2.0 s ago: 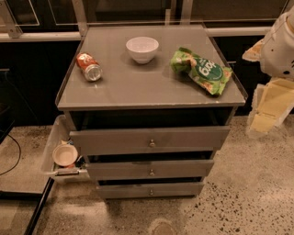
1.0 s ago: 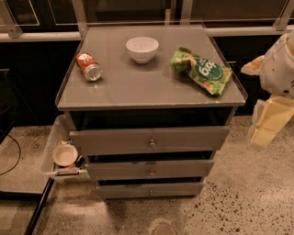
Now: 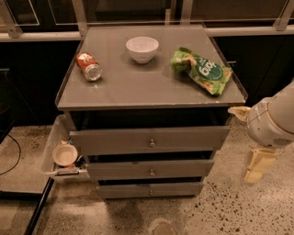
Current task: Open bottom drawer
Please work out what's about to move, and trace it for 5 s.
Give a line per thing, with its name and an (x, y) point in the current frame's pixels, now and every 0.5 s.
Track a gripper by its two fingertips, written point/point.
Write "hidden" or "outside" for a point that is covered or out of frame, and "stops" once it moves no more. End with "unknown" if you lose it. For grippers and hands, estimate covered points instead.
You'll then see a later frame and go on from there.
robot gripper with yellow fingers: (228, 110)/(249, 183) (227, 113)/(246, 184) (223, 127)/(239, 193) (219, 139)/(231, 203) (214, 147)/(225, 208) (208, 154)/(220, 213) (199, 166)/(210, 220) (194, 175)/(206, 226) (191, 180)/(203, 230) (188, 183)/(197, 230) (185, 184)/(193, 228)

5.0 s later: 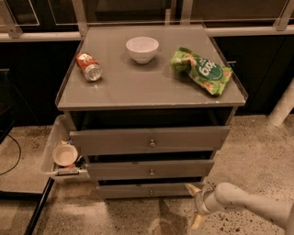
robot gripper with yellow fingers: (185, 184)/(193, 228) (182, 181)/(190, 224) (179, 180)/(185, 221) (178, 178)/(182, 216) (181, 178)/(182, 212) (180, 178)/(182, 211) (177, 179)/(181, 212) (176, 179)/(180, 210) (172, 179)/(177, 206) (171, 181)/(173, 199) (170, 185)/(173, 198)

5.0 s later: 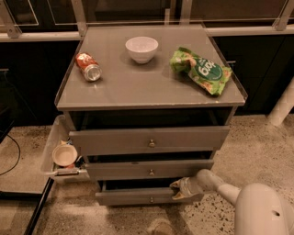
gray bottom drawer: (150, 193) (150, 193) (150, 193) (150, 193) (150, 194) (150, 197) (150, 198) (150, 198) (150, 198) (150, 199) (150, 202)
robot gripper with yellow fingers: (170, 185)/(173, 198) (170, 186)/(173, 199) (170, 186)/(173, 199) (171, 187)/(174, 201) (173, 189)/(175, 203) (174, 195)/(175, 207) (174, 197)/(175, 208) (175, 197)/(177, 211) (176, 195)/(181, 222) (177, 197)/(182, 227) (178, 205)/(181, 224)

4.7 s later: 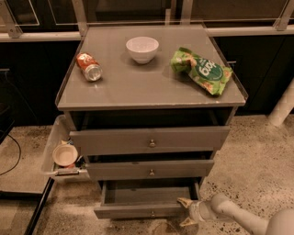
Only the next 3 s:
gray bottom drawer: (150, 199) (150, 204) (150, 205) stops
robot gripper with yellow fingers: (177, 199)/(180, 225) (179, 208)/(181, 224) (180, 211)/(181, 224) (180, 211)/(183, 227) (181, 213)/(188, 233) (181, 204)/(191, 233) (181, 196)/(194, 233)

